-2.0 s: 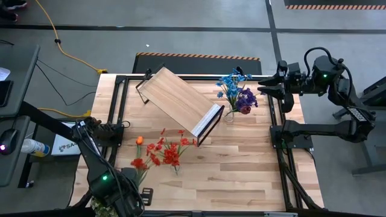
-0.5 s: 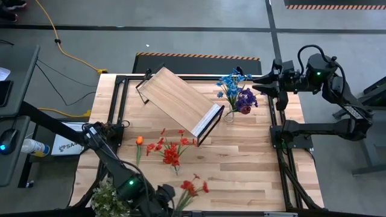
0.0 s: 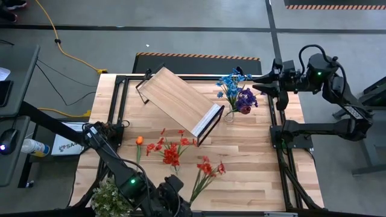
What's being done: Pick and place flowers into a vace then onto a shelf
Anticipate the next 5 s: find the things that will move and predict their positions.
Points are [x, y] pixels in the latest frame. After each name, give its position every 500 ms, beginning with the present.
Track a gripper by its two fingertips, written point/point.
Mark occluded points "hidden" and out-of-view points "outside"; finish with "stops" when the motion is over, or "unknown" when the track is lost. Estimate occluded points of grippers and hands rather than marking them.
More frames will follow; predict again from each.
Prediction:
red flower bunch: [206, 178] [204, 159] [198, 160] [182, 175] [184, 179] [185, 183] [184, 183] [183, 183] [182, 178] [182, 171] [182, 165]
robot's left gripper: [189, 205]/[190, 206] [192, 182]/[192, 184] [188, 174]/[189, 175] [180, 179]/[180, 181] [177, 176]/[178, 178] [177, 175]/[178, 176] [177, 174]/[178, 176] [177, 174]/[178, 175] [182, 163]/[183, 165] [181, 162]/[182, 164] [180, 162]/[181, 163]

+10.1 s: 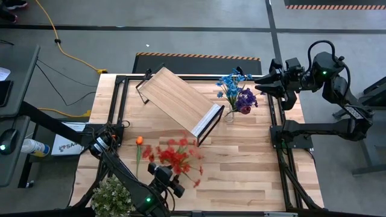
robot's left gripper: [174, 164]/[181, 170] [172, 165]/[184, 175] [174, 169]/[186, 179] [172, 182]/[183, 194] [167, 197]/[178, 210] [157, 193]/[167, 207] [146, 190]/[155, 206] [145, 180]/[153, 195] [144, 146]/[148, 164] [139, 116]/[146, 129] [126, 118]/[137, 123]
robot's right gripper: [256, 87]/[255, 82] [256, 87]/[255, 82] [256, 87]/[255, 82] [256, 87]/[255, 82] [256, 87]/[255, 82] [256, 86]/[255, 82] [255, 73]/[256, 68] [259, 70]/[259, 64] stops

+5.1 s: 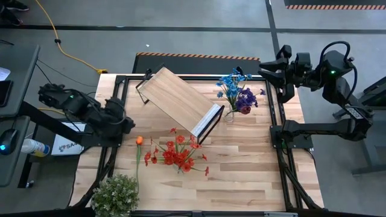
robot's left gripper: [125, 121]/[136, 125] [124, 135]/[138, 138] [132, 148]/[145, 150] [129, 150]/[143, 152] [131, 152]/[145, 153] [132, 154]/[145, 154] [135, 150]/[147, 151] [136, 151]/[149, 152] [136, 150]/[148, 152] [132, 154]/[146, 156] [135, 157]/[142, 158]

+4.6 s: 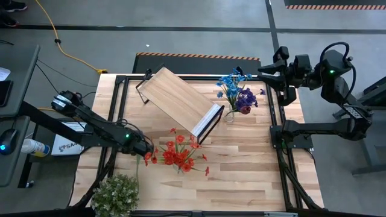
orange tulip: [138, 160] [138, 160] [138, 159] [139, 159] [136, 149] [137, 136] [139, 123] [138, 110] [130, 93] [129, 78] [140, 80]
robot's left gripper: [133, 154]/[145, 156] [136, 157]/[141, 157] [138, 156]/[140, 156] [140, 151]/[141, 151] [131, 138]/[132, 138] [134, 127]/[135, 127] [139, 122]/[140, 122] [139, 108]/[140, 108] [131, 91]/[132, 91] [129, 74]/[130, 74] [144, 78]/[145, 78]

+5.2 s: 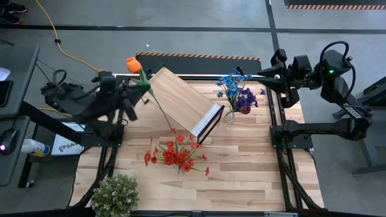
orange tulip: [147, 86] [133, 115] [136, 148] [143, 170] [156, 171] [163, 165] [164, 164] [165, 162] [169, 160] [171, 162] [173, 165]
robot's left gripper: [149, 84]/[150, 85] [139, 114]/[140, 116] [136, 151]/[137, 152] [147, 171]/[147, 173] [161, 171]/[162, 172] [167, 161]/[168, 163] [166, 159]/[167, 160] [167, 159]/[168, 161] [172, 156]/[173, 158] [173, 161]/[175, 163] [174, 164]/[176, 166]

